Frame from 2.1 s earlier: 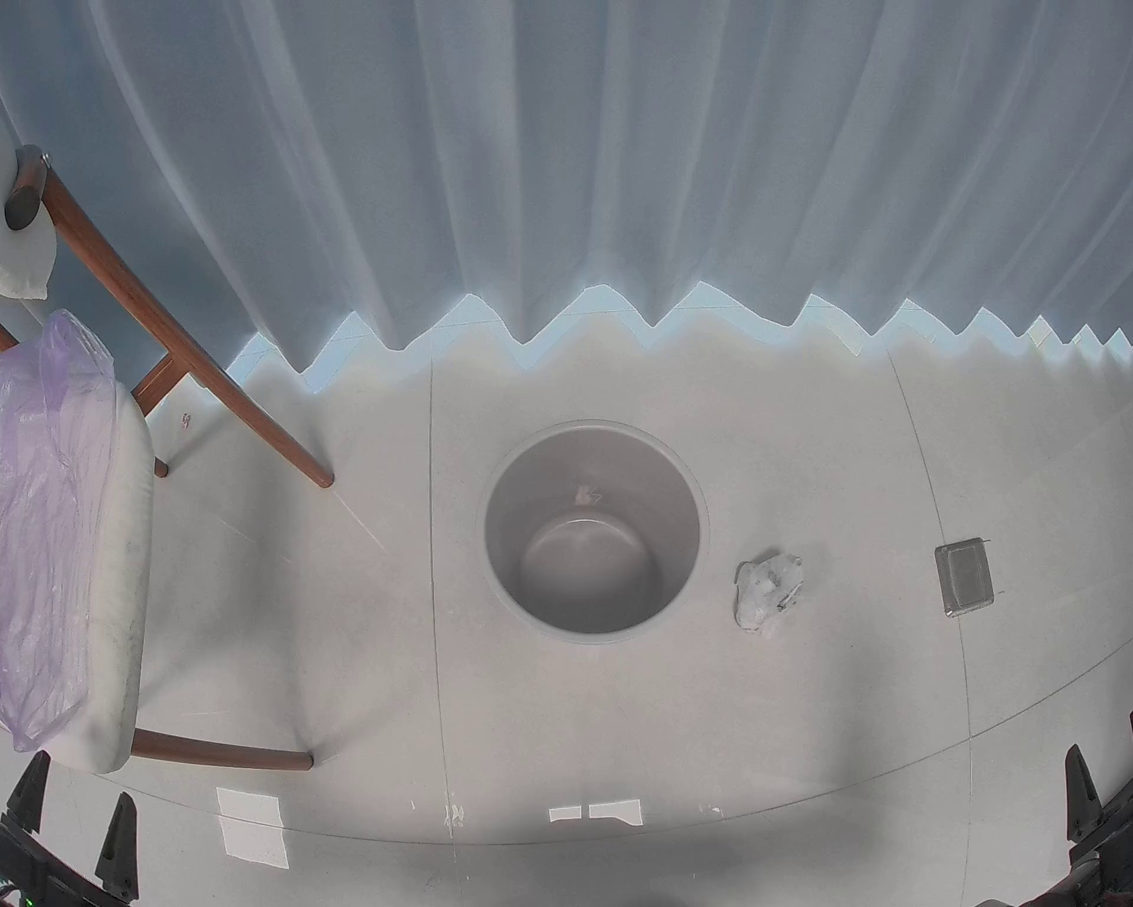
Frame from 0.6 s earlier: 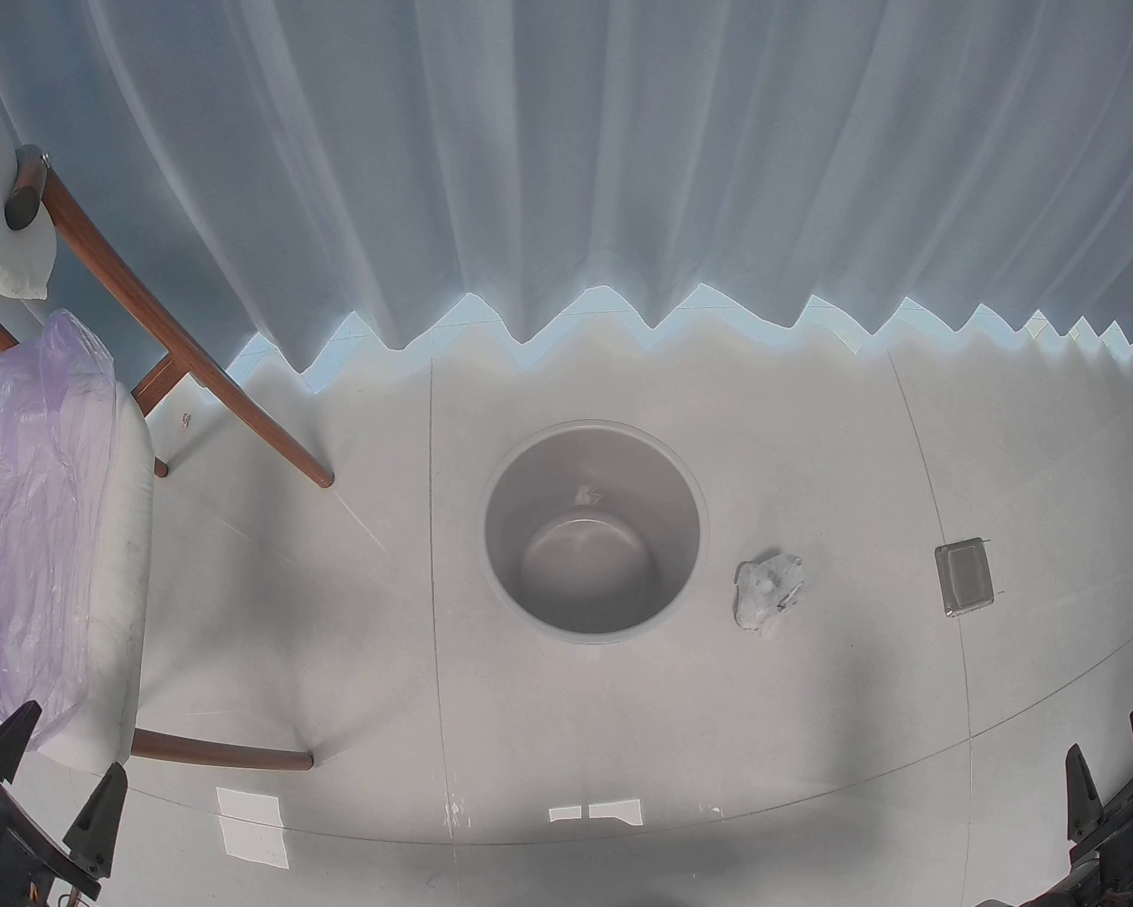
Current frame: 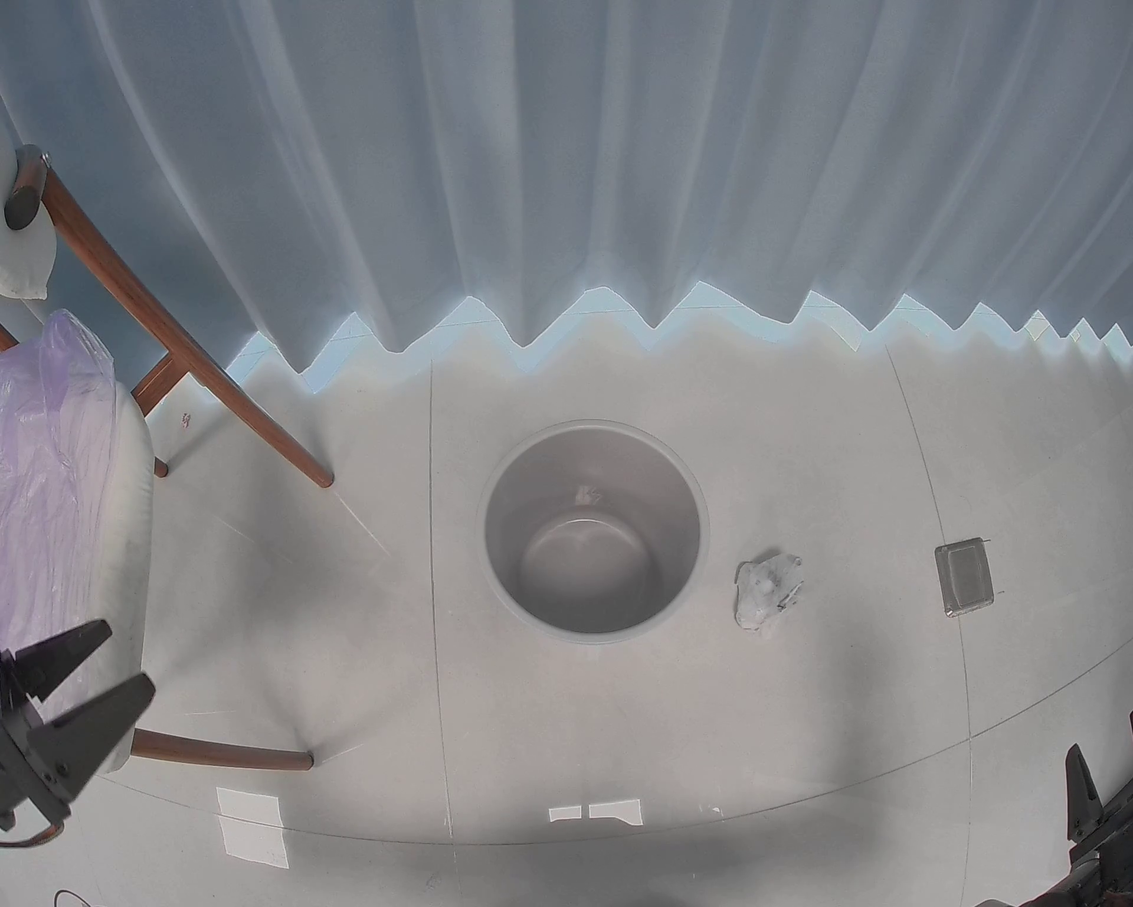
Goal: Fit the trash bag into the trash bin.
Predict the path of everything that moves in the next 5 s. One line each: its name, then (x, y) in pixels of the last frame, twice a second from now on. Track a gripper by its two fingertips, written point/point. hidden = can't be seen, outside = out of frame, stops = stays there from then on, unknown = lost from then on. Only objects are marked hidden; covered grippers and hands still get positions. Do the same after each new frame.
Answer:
robot's left gripper: (105, 622)/(142, 680) (22, 489)/(82, 443) outside/(59, 443) (59, 494)/(119, 502) (43, 506)/(103, 510) (54, 516)/(114, 521) (83, 518)/(98, 519) (82, 510)/(87, 510) (84, 516)/(86, 515) (39, 505)/(96, 504) (46, 475)/(117, 492)

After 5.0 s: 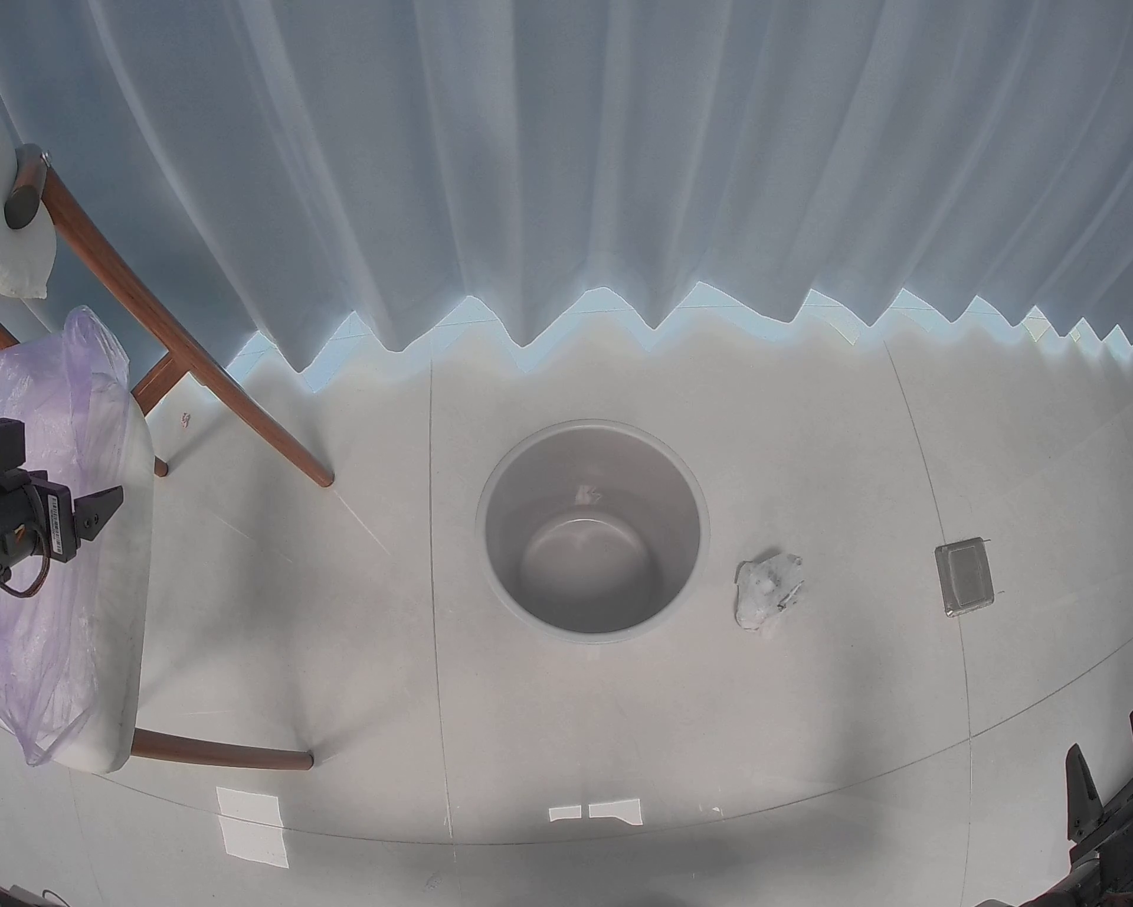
purple plastic trash bag: (51, 517) (53, 519) (58, 520) (61, 519) (62, 519) (63, 521) (64, 525) (68, 528) stops
robot's left gripper: (46, 475)/(117, 492) (73, 496)/(116, 506) (98, 511)/(103, 511) (121, 520)/(124, 519) (63, 485)/(112, 489) (59, 488)/(134, 506) (96, 507)/(118, 512) (119, 513)/(126, 513) (151, 534)/(155, 532) (106, 496)/(132, 495) (86, 485)/(170, 530)

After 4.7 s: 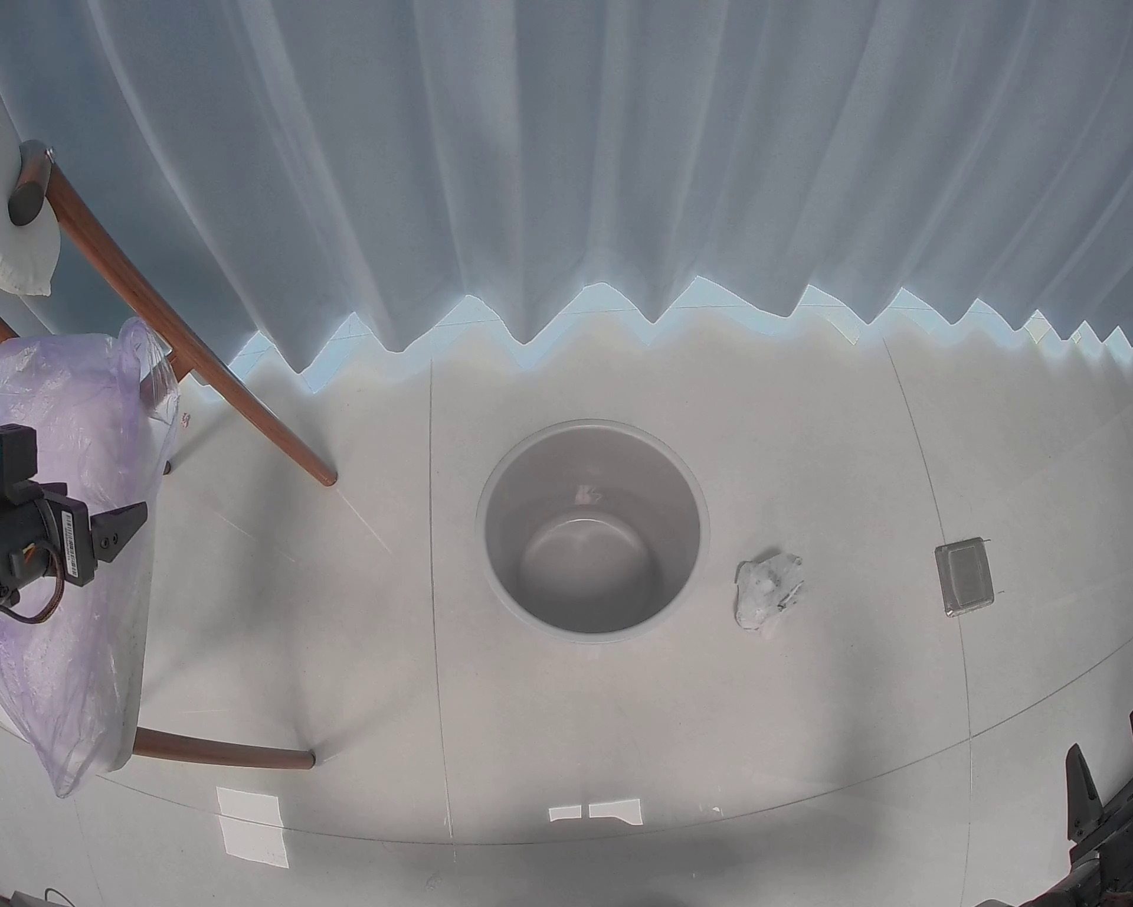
purple plastic trash bag: (73, 530) (70, 531) (68, 533) (65, 535) (74, 535) (86, 531) (99, 525) (112, 522) (163, 503) (271, 453) (342, 519)
robot's left gripper: (64, 488)/(140, 509) (99, 470)/(183, 519) (87, 471)/(169, 519) (103, 491)/(110, 495) (129, 490)/(134, 492) (152, 488)/(156, 487) (173, 488)/(174, 485) (142, 400)/(140, 394) (214, 416)/(209, 409) (263, 401)/(253, 393) (316, 307)/(308, 298)

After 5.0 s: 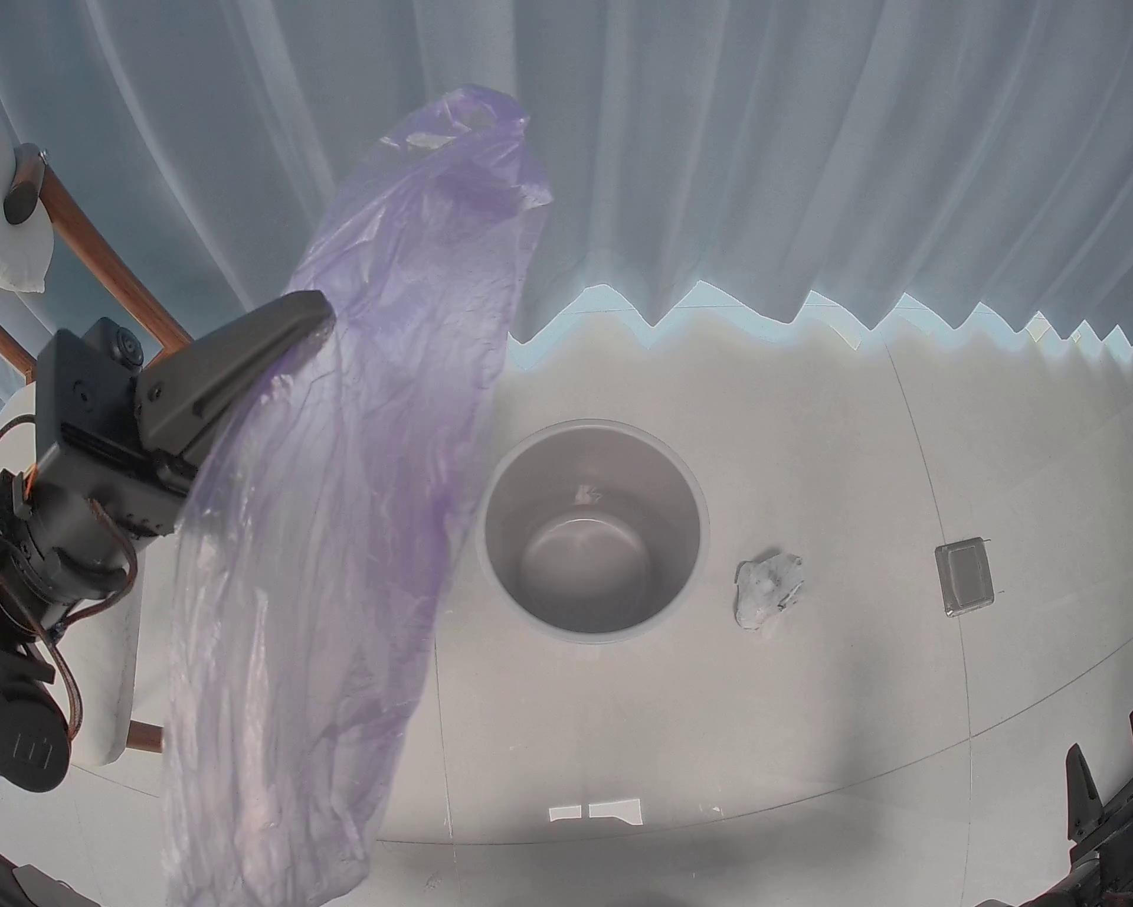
purple plastic trash bag: (342, 519) (430, 539) (382, 549) (371, 539) (361, 545) (374, 594) (429, 612) (454, 622) (465, 629) (473, 633) (478, 636)
robot's left gripper: (316, 307)/(308, 298) (330, 333)/(324, 327) (329, 335)/(323, 328) (303, 403)/(296, 398) (320, 450)/(313, 444) (366, 486)/(360, 481) (418, 487)/(415, 483) (434, 486)/(433, 483) (491, 528)/(493, 525) (451, 560)/(455, 558) (423, 537)/(426, 537)
robot's right gripper: (1075, 750)/(1132, 719) (1075, 750)/(1132, 719) (1075, 750)/(1132, 719) (1076, 750)/(1132, 719) (1075, 750)/(1132, 719) (1075, 750)/(1132, 719) (1076, 750)/(1132, 719) (1076, 750)/(1132, 718) (1075, 750)/(1132, 718) (1077, 749)/(1132, 718) (1087, 656)/(1112, 659)

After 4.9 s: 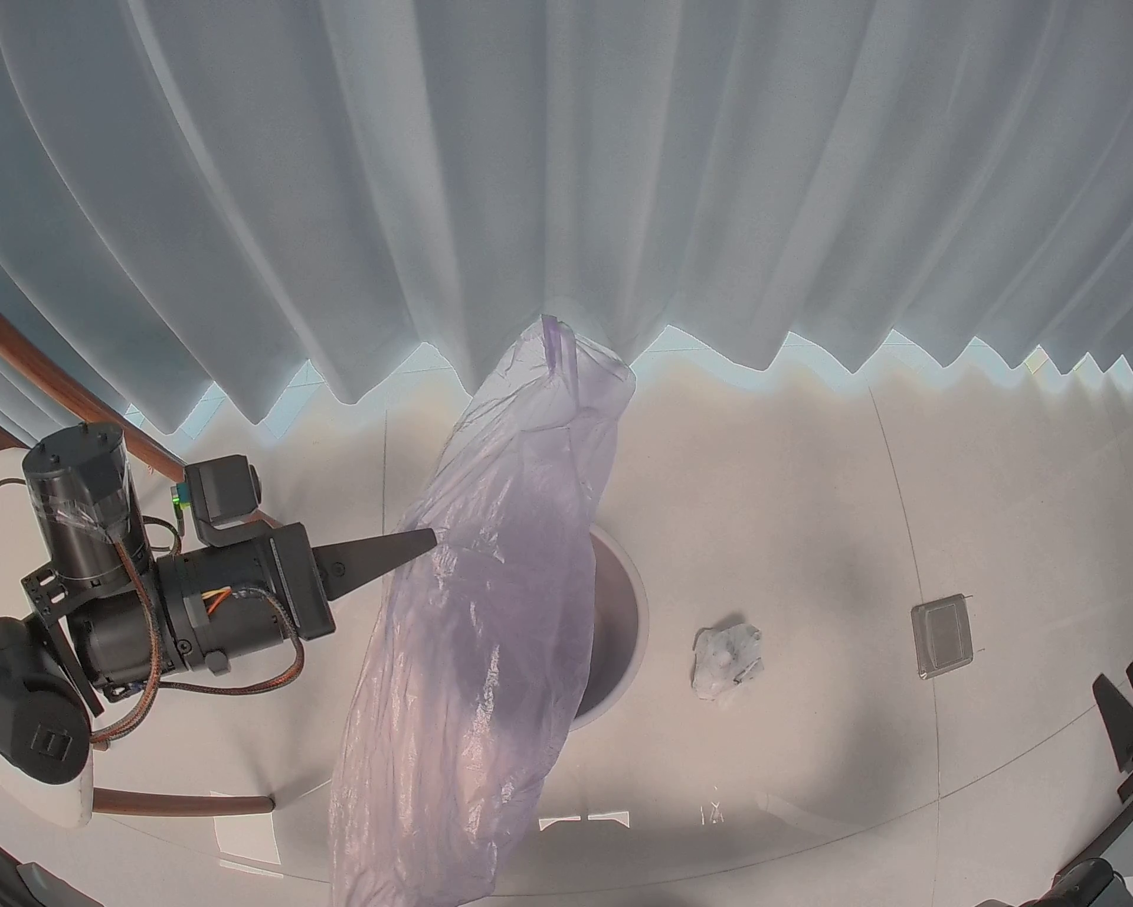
purple plastic trash bag: (480, 636) (472, 636) (465, 636) (457, 638) (448, 640) (440, 644) (435, 640) (443, 606) (443, 586) (443, 581) (452, 585)
robot's left gripper: (425, 538)/(429, 537) (418, 540)/(422, 540) (422, 556)/(426, 557) (416, 585)/(420, 586) (419, 585)/(423, 586) (419, 547)/(423, 548) (479, 436)/(483, 435) (493, 418)/(497, 417) (501, 395)/(505, 395) stops
robot's right gripper: (1099, 679)/(1128, 671) (965, 574)/(1000, 611) (768, 480)/(825, 530) (668, 436)/(691, 454) (562, 417)/(565, 419) (530, 531)/(532, 531) (559, 585)/(561, 585) (679, 613)/(681, 613) (521, 743)/(525, 743) (393, 786)/(397, 785) (458, 636)/(462, 637)

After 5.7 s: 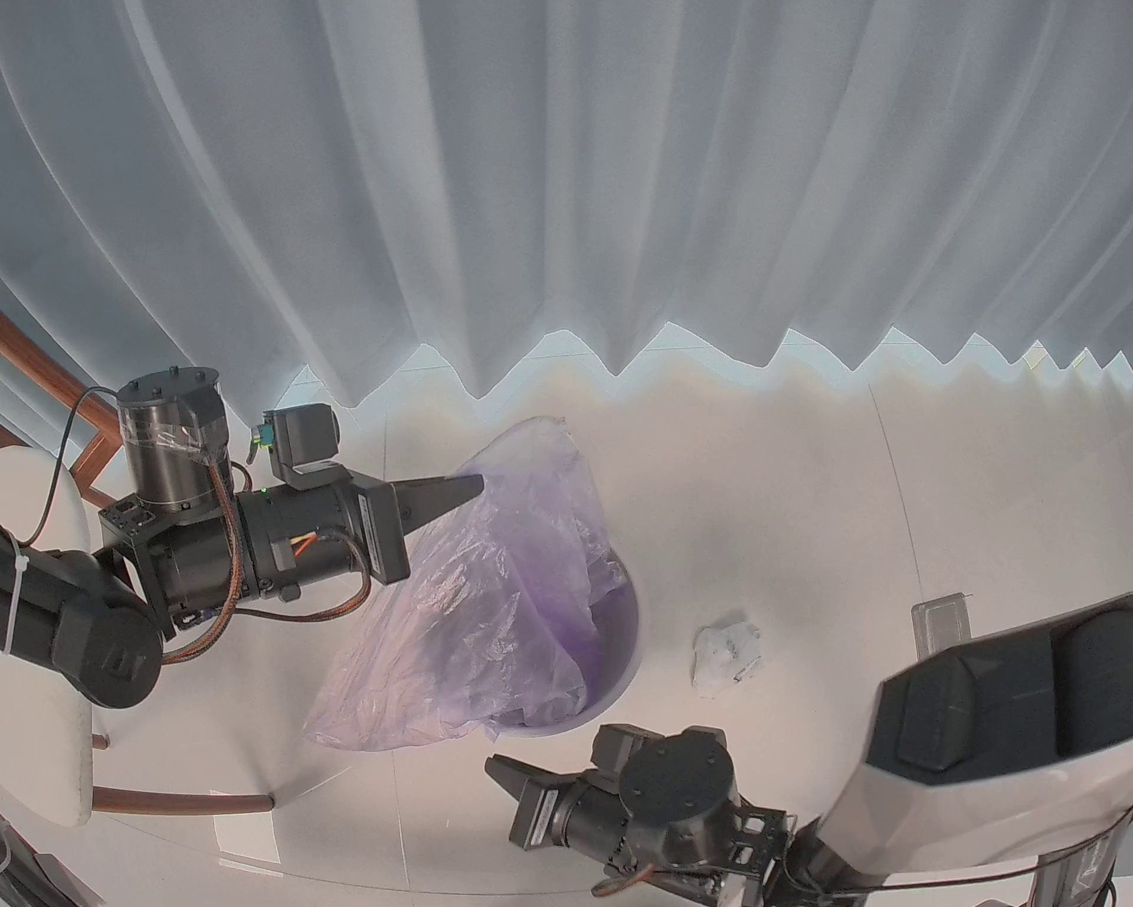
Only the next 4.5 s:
purple plastic trash bag: (487, 611) (496, 632) (510, 646) (531, 646) (531, 651) (530, 648) (534, 648) (537, 647) stops
robot's left gripper: (473, 483)/(478, 484) (493, 557)/(498, 562) (550, 630)/(554, 638) (589, 709)/(592, 717) (587, 713)/(591, 721) (585, 703)/(588, 710) (591, 699)/(594, 707) (591, 705)/(594, 713) (564, 644)/(641, 735) (411, 623)/(505, 645)
robot's right gripper: (492, 768)/(497, 768) (602, 723)/(606, 722) (770, 671)/(775, 673) (702, 601)/(788, 650) (637, 599)/(736, 643) (627, 607)/(726, 647) (624, 593)/(720, 637) (677, 612)/(683, 614) (658, 581)/(663, 583) (675, 556)/(680, 559)

